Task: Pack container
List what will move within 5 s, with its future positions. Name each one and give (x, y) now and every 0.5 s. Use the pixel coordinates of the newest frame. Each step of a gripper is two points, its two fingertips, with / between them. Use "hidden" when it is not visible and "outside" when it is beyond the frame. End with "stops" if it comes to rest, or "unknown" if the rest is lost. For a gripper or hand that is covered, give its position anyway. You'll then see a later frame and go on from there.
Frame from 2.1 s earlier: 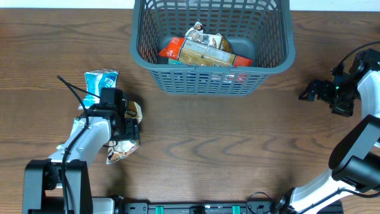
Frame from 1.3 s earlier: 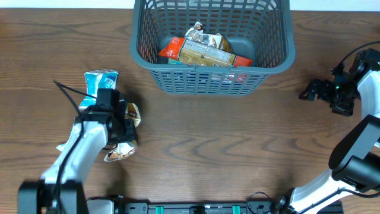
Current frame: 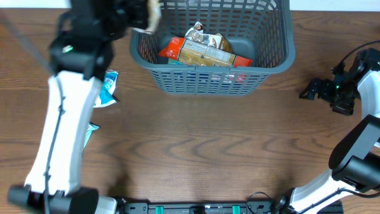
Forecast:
beige and brown pouch: (146, 13) (213, 24) (214, 47) (211, 48) stops
robot's left gripper: outside (204, 28)/(204, 28) (196, 33)/(206, 47) (179, 11)/(201, 39) outside/(129, 11) (38, 65)/(78, 63) (61, 109)/(96, 107) (53, 126)/(93, 125) (65, 131)/(99, 142) (53, 125)/(86, 131) (67, 133)/(96, 142)

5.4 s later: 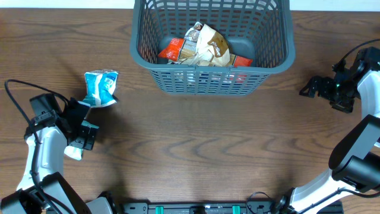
pale teal packet: (78, 139) (78, 139) (78, 139) (80, 138) (85, 135) (87, 114) (84, 44) (135, 15) (153, 27) (171, 39) (179, 46)
robot's left gripper: (63, 129)/(91, 138) (61, 133)/(88, 141) (67, 135)/(94, 142) (72, 137)/(92, 141) (82, 136)/(89, 136) (85, 114)/(88, 114) (82, 44)/(87, 44) (134, 6)/(138, 7) (184, 17)/(188, 20) (185, 26)/(193, 41) (179, 21)/(195, 48)

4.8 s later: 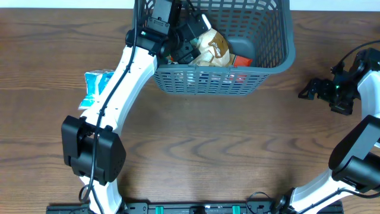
blue and white snack bag: (99, 89) (99, 89) (99, 89) (99, 89) (99, 89) (99, 89) (99, 89) (99, 90) (99, 91) (94, 82) (83, 44)
robot's left gripper: (180, 23)/(195, 50) (173, 9)/(192, 39) (68, 17)/(109, 35) (58, 63)/(94, 68) (74, 78)/(104, 80) (80, 84)/(107, 86) (85, 88)/(110, 90) (88, 91)/(111, 92) (94, 94)/(105, 95) (95, 93)/(101, 93) (75, 41)/(81, 42)

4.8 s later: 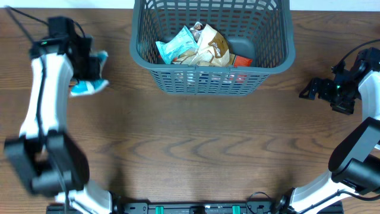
blue and white snack bag: (91, 74) (115, 32) (156, 23) (182, 25) (204, 28) (203, 31) (202, 34) stops
robot's left gripper: (85, 69)/(91, 69) (90, 18)/(97, 20) (174, 1)/(179, 6) (206, 16)/(209, 22) (199, 17)/(204, 30) (195, 9)/(205, 31) outside/(203, 21) outside (39, 33)/(80, 30) (18, 58)/(62, 44) (45, 104)/(83, 91)
robot's right gripper: (306, 96)/(331, 107) (306, 96)/(332, 107) (306, 96)/(332, 107) (306, 96)/(331, 107) (306, 96)/(331, 107) (306, 96)/(332, 107) (306, 96)/(332, 106) (309, 90)/(335, 100) (337, 51)/(373, 57) (338, 76)/outside (291, 127)/(325, 127)

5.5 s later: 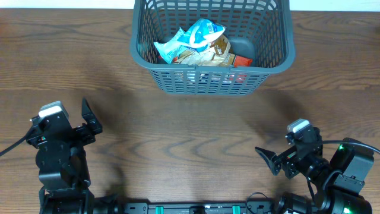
robot's left gripper: (43, 115)/(82, 102) (44, 115)/(83, 103) (44, 114)/(83, 102) (44, 114)/(83, 102) (45, 111)/(86, 101) (59, 106)/(98, 100) (66, 115)/(103, 110) stops
robot's right gripper: (262, 145)/(290, 128) (261, 144)/(289, 126) (262, 133)/(292, 118) (260, 129)/(291, 116) (267, 129)/(300, 120) (275, 122)/(311, 117) (275, 123)/(311, 119) (275, 123)/(311, 119) (277, 126)/(313, 122) (284, 127)/(326, 121) (268, 115)/(305, 109)

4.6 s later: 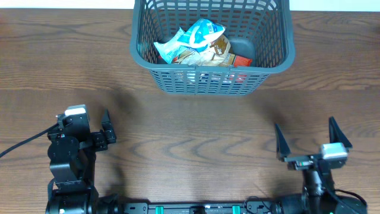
robot's left gripper: (67, 117)/(104, 113) (67, 117)/(104, 113) (67, 117)/(104, 113) (67, 117)/(104, 113) (67, 117)/(104, 113) (67, 117)/(104, 113) (78, 100)/(117, 102) (89, 110)/(124, 112) (95, 119)/(128, 121) stops
robot's right gripper: (282, 123)/(323, 117) (265, 115)/(301, 109) (261, 121)/(293, 117) (266, 120)/(298, 118) stops

